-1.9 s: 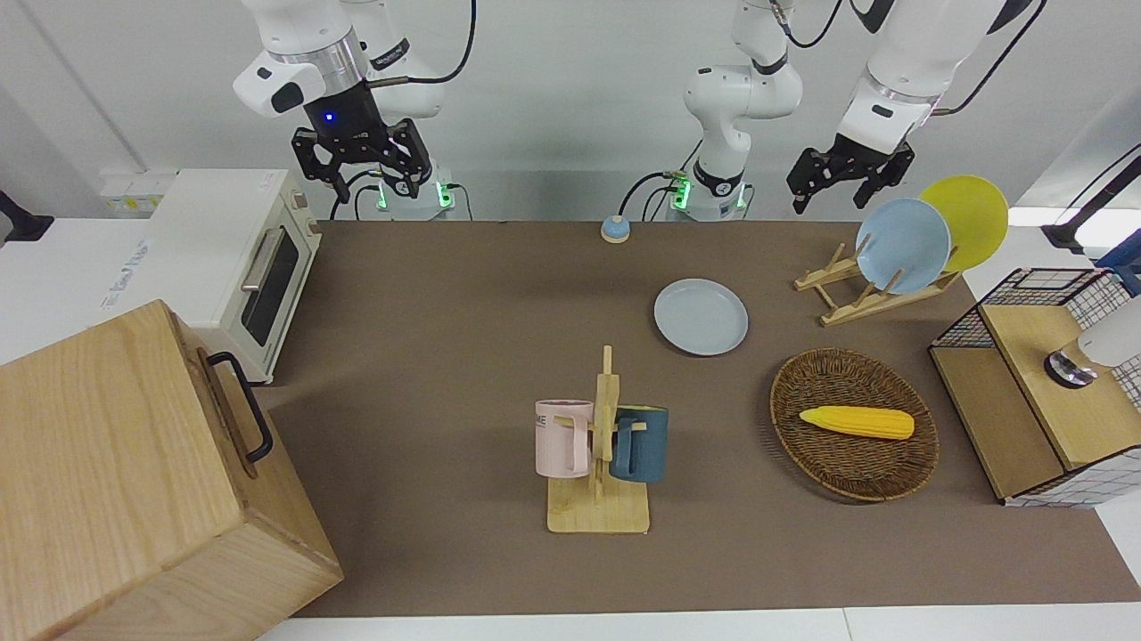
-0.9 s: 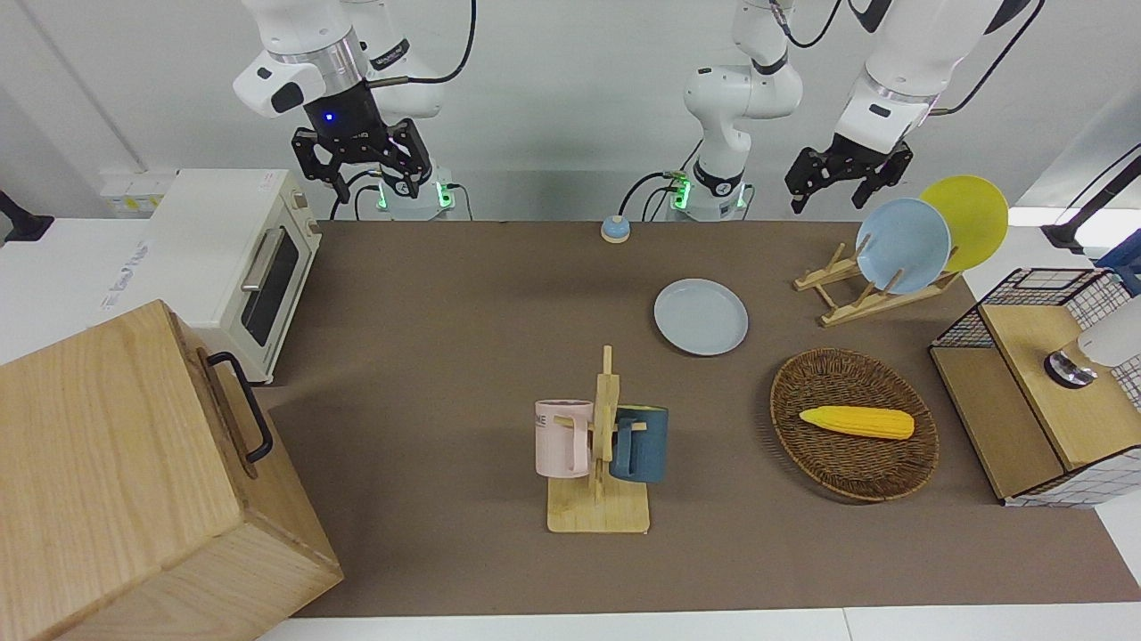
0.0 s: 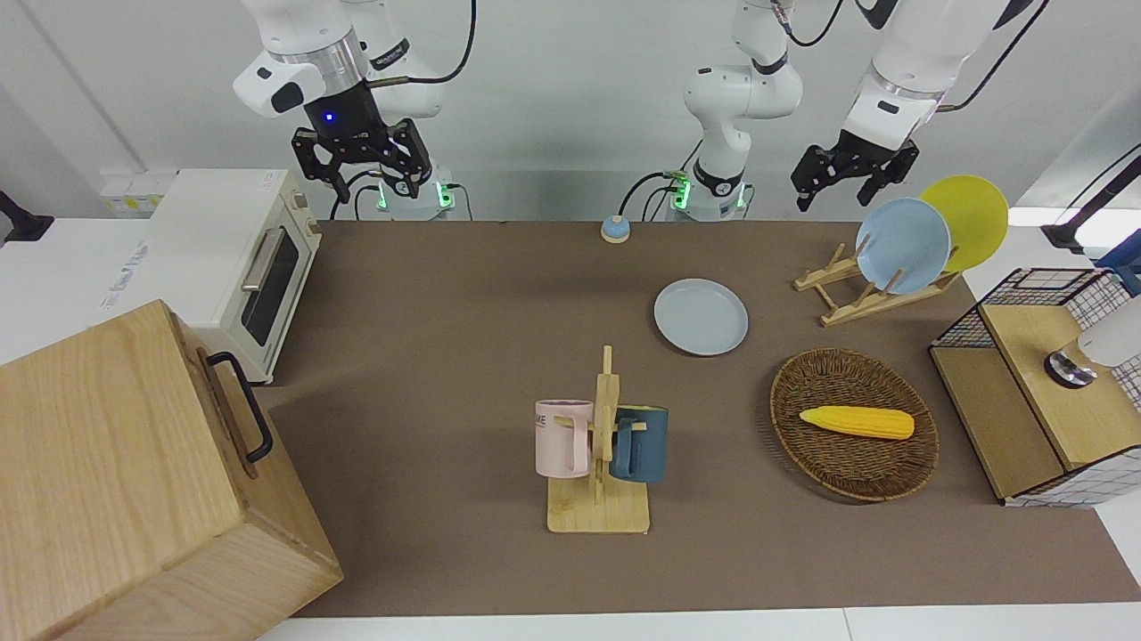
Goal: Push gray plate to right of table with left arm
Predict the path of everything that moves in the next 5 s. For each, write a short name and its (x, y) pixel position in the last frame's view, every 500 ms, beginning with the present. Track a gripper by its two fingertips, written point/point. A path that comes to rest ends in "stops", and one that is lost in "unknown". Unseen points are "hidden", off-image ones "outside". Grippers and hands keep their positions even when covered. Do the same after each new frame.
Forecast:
right gripper: (802, 210)/(863, 205) (802, 210)/(863, 203) (810, 209)/(866, 201) (802, 223)/(855, 216) (784, 248)/(834, 241) (758, 280)/(803, 274) (743, 292)/(786, 286) (733, 297)/(775, 291) (727, 300)/(762, 295) (728, 303)/(749, 300) (731, 306)/(737, 304)

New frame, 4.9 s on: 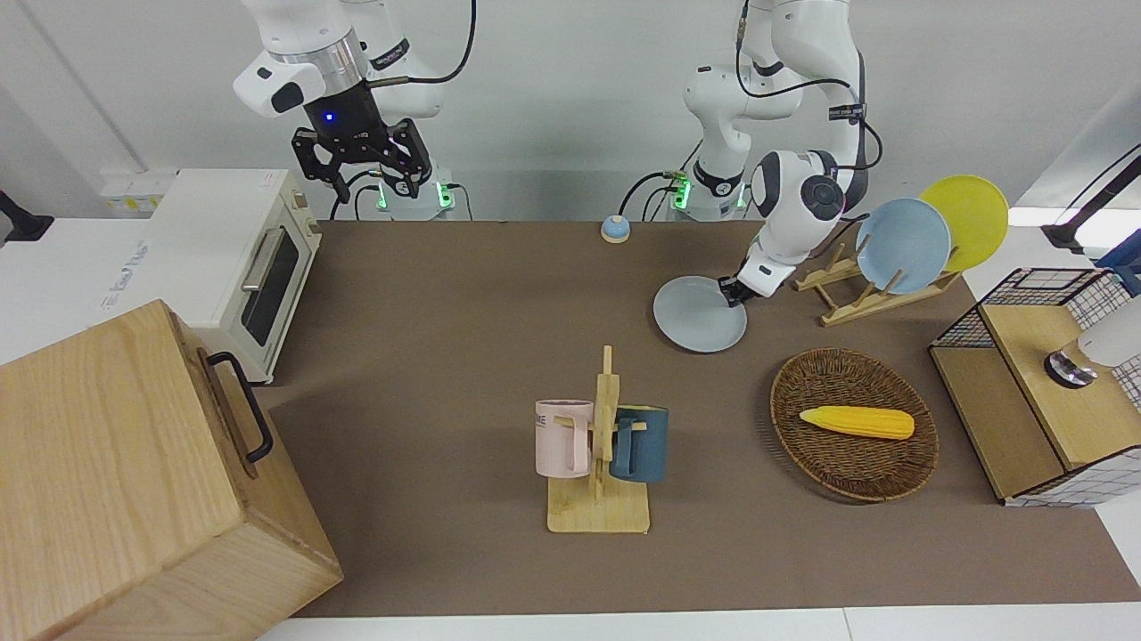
gray plate: (699, 313) (695, 313) (686, 311) (665, 310) (641, 309) (605, 306) (585, 307) (566, 308) (550, 308) (542, 308) (531, 308)
right gripper: (731, 304)/(738, 303) (729, 306)/(734, 304) (720, 305)/(725, 304) (700, 303)/(705, 302) (676, 301)/(682, 300) (639, 296)/(644, 296) (620, 297)/(625, 297) (602, 298)/(607, 298) (586, 299)/(591, 299) (578, 299)/(583, 299) (567, 299)/(572, 299)

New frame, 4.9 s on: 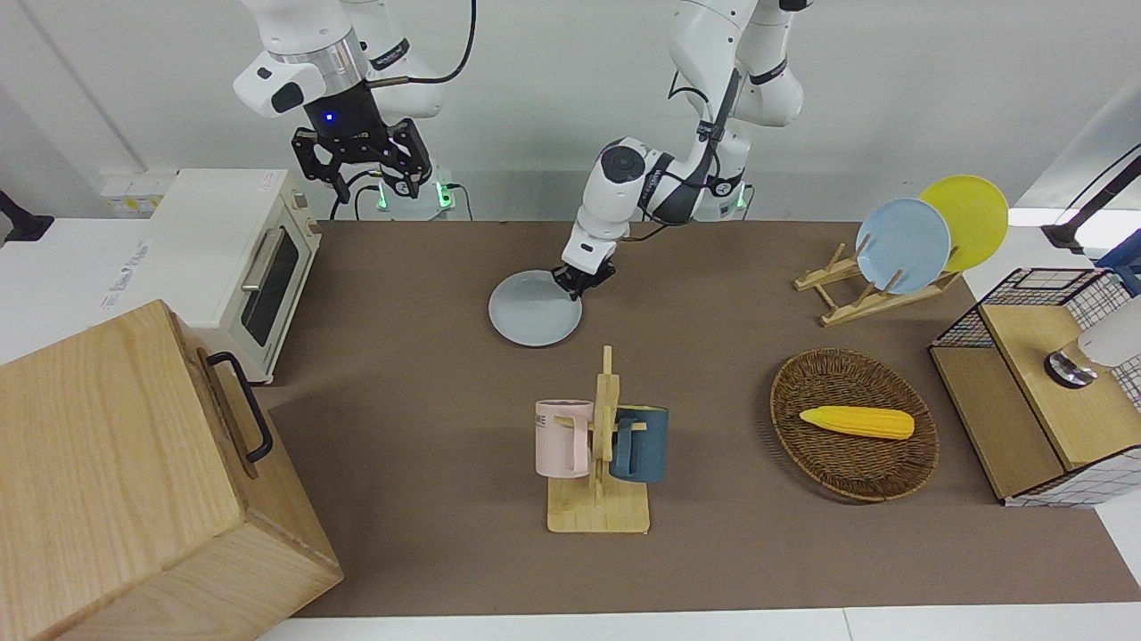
gray plate: (535, 308) (505, 305) (495, 303) stops
right gripper: (570, 299)/(576, 299) (542, 297)/(547, 296) (531, 296)/(536, 296) (529, 292)/(545, 289) (528, 283)/(571, 276) (577, 280)/(627, 274) (689, 290)/(740, 285) (737, 269)/(791, 264) (751, 257)/(806, 252) (759, 248)/(815, 245) (766, 242)/(824, 239)

